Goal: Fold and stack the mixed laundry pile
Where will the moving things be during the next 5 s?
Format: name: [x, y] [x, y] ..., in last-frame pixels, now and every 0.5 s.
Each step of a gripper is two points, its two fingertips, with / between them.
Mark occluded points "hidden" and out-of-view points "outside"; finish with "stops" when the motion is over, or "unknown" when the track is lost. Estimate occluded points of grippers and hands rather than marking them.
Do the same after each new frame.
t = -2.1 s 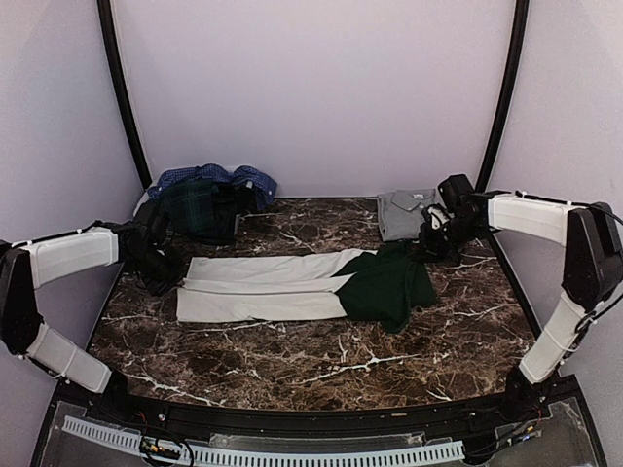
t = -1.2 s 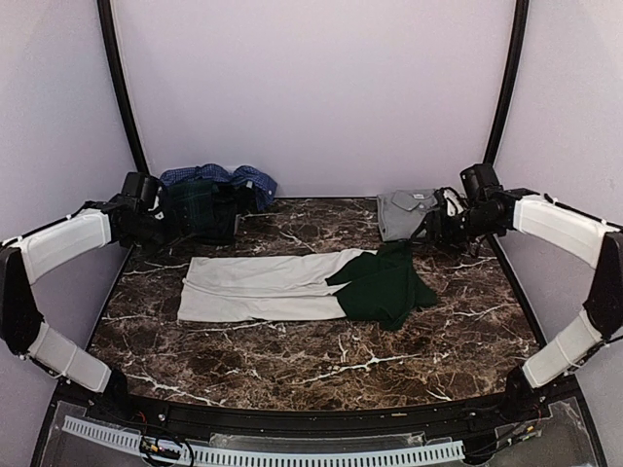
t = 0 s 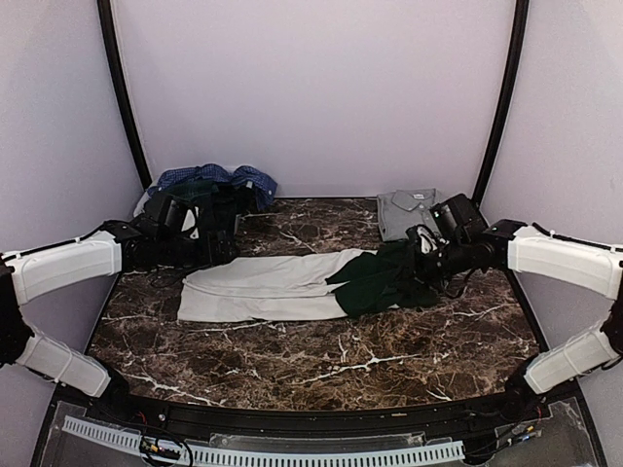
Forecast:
robot's left gripper: [209, 262]/[240, 253] [241, 263]/[272, 261] [346, 272]/[365, 285] [362, 268]/[378, 281] [354, 275]/[365, 281] [354, 268]/[354, 268] [327, 234]/[327, 234] [326, 237]/[326, 238] [320, 267]/[320, 267] [297, 244]/[309, 257] [248, 252]/[266, 260]
robot's right gripper: [390, 284]/[391, 284] [379, 238]/[380, 239] [376, 225]/[376, 225] [374, 226]/[374, 227] [375, 225]/[375, 225] [380, 222]/[380, 223] [376, 223]/[376, 223] [380, 228]/[381, 229] [380, 268]/[380, 268] [389, 252]/[400, 263] [360, 258]/[372, 264]

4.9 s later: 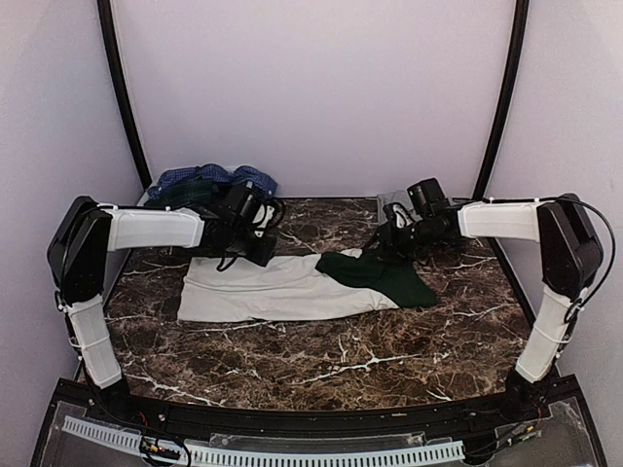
white and green t-shirt: [306, 285] [290, 304] [284, 310] [283, 310] [271, 306] [252, 303] [251, 303] [276, 308] [302, 311] [309, 311] [308, 309]
robot's left gripper: [257, 247]/[274, 255] [224, 297]/[235, 299] [207, 327]/[223, 328] [217, 306]/[235, 308] [208, 323]/[225, 324] [223, 330]/[238, 331] [219, 320]/[234, 323] [251, 343]/[259, 346] [314, 346]/[329, 350] [278, 260]/[295, 259] [286, 270]/[295, 271]
robot's right gripper: [363, 251]/[375, 257] [347, 287]/[361, 289] [320, 268]/[334, 267] [350, 285]/[365, 285] [336, 291]/[350, 291] [327, 246]/[341, 243] [322, 236]/[335, 235] [325, 257]/[336, 256] [338, 230]/[349, 230] [334, 220]/[347, 221] [320, 255]/[331, 255]

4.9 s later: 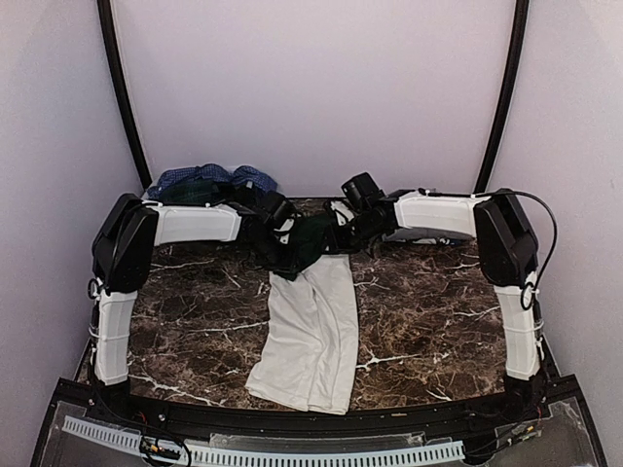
white and green t-shirt: [309, 311] [307, 291] [307, 283] [307, 283] [307, 283] [304, 283] [304, 283] [304, 283] [304, 283] [306, 283] [311, 296]
robot's left gripper: [287, 269]/[297, 269] [288, 247]/[299, 247] [266, 233]/[284, 234] [255, 295]/[274, 299] [254, 301]/[273, 304] [248, 305]/[268, 308] [233, 294]/[254, 297] [237, 339]/[254, 340] [249, 362]/[262, 361] [261, 366]/[265, 366] [266, 396]/[267, 396]
robot's right gripper: [320, 252]/[330, 252] [323, 243]/[333, 243] [328, 221]/[342, 222] [321, 319]/[335, 318] [321, 329]/[336, 329] [306, 329]/[317, 330] [272, 332]/[283, 333] [327, 352]/[338, 350] [341, 366]/[354, 366] [345, 369]/[346, 370] [353, 384]/[354, 384]

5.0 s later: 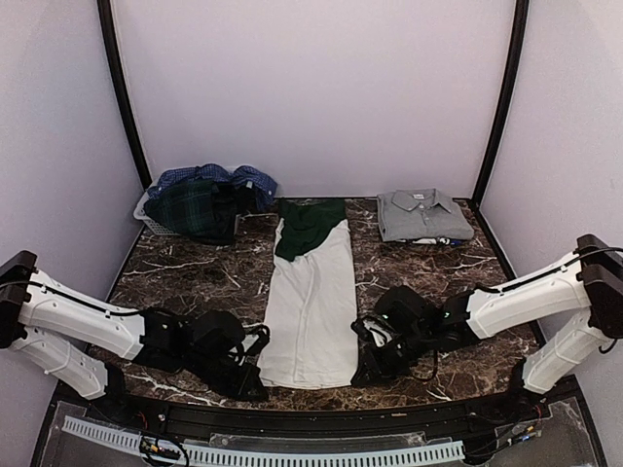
white and green t-shirt: [311, 296] [313, 298] [313, 295] [313, 288] [312, 276] [312, 265] [312, 263] [312, 263] [312, 263] [312, 263] [314, 268]
robot's left gripper: [266, 396]/[267, 396] [246, 385]/[262, 386] [268, 383]/[279, 383] [264, 393]/[264, 393] [265, 322]/[265, 322] [274, 270]/[275, 270] [280, 265]/[283, 265] [250, 243]/[267, 239] [253, 318]/[270, 316] [266, 315]/[277, 313] [272, 319]/[272, 319]
robot's right gripper: [353, 384]/[354, 384] [359, 388]/[359, 388] [359, 389]/[360, 389] [360, 395]/[360, 395] [356, 323]/[357, 323] [349, 265]/[350, 265] [344, 257]/[349, 258] [362, 236]/[377, 242] [355, 303]/[368, 307] [348, 312]/[357, 315] [354, 318]/[355, 319]

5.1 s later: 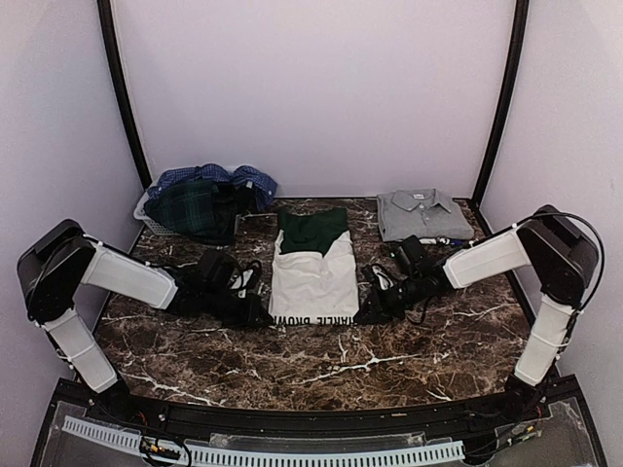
white and green t-shirt: [314, 269] [314, 300] [316, 294] [319, 284] [317, 288] [314, 306] [311, 323] stops
robot's left gripper: [272, 322]/[272, 322] [255, 340]/[255, 340] [263, 282]/[264, 282] [268, 255]/[269, 255] [275, 262]/[275, 261] [270, 286]/[271, 286] [251, 265]/[268, 265] [299, 258]/[302, 268] [313, 289]/[312, 298] [314, 301]/[314, 305] [317, 291]/[317, 291]
robot's right gripper: [355, 320]/[355, 321] [370, 333]/[370, 333] [371, 276]/[371, 277] [356, 246]/[356, 246] [353, 256]/[353, 257] [358, 300]/[358, 300] [369, 271]/[382, 276] [347, 247]/[353, 249] [323, 264]/[327, 266] [318, 283]/[321, 285] [318, 287]/[320, 288]

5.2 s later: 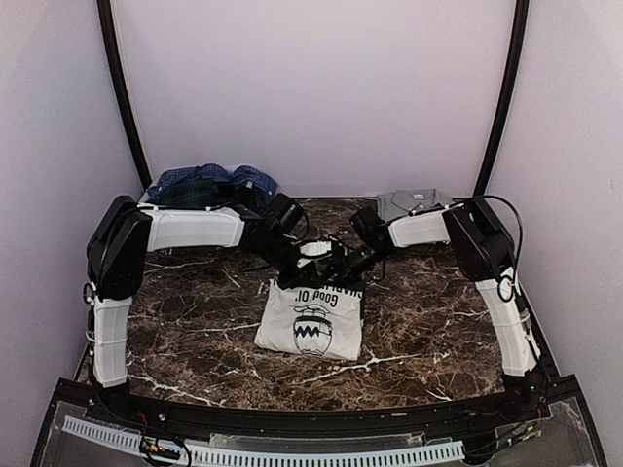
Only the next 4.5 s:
white and green t-shirt: [311, 318] [313, 309] [313, 308] [313, 308] [313, 308] [313, 308] [315, 302] [316, 292] stops
robot's left gripper: [319, 286]/[319, 286] [323, 267]/[323, 267] [321, 268]/[321, 269] [313, 246]/[317, 259] [274, 254]/[283, 258] [275, 271]/[284, 273] [280, 270]/[280, 270] [276, 268]/[276, 269] [241, 227]/[271, 232] [271, 230]/[294, 228]
robot's right gripper: [318, 288]/[319, 289] [317, 289]/[318, 290] [319, 280]/[323, 282] [347, 232]/[356, 235] [358, 268]/[368, 270] [350, 283]/[357, 284] [357, 270]/[357, 270] [356, 268]/[357, 268] [355, 216]/[383, 217] [336, 234]/[354, 248]

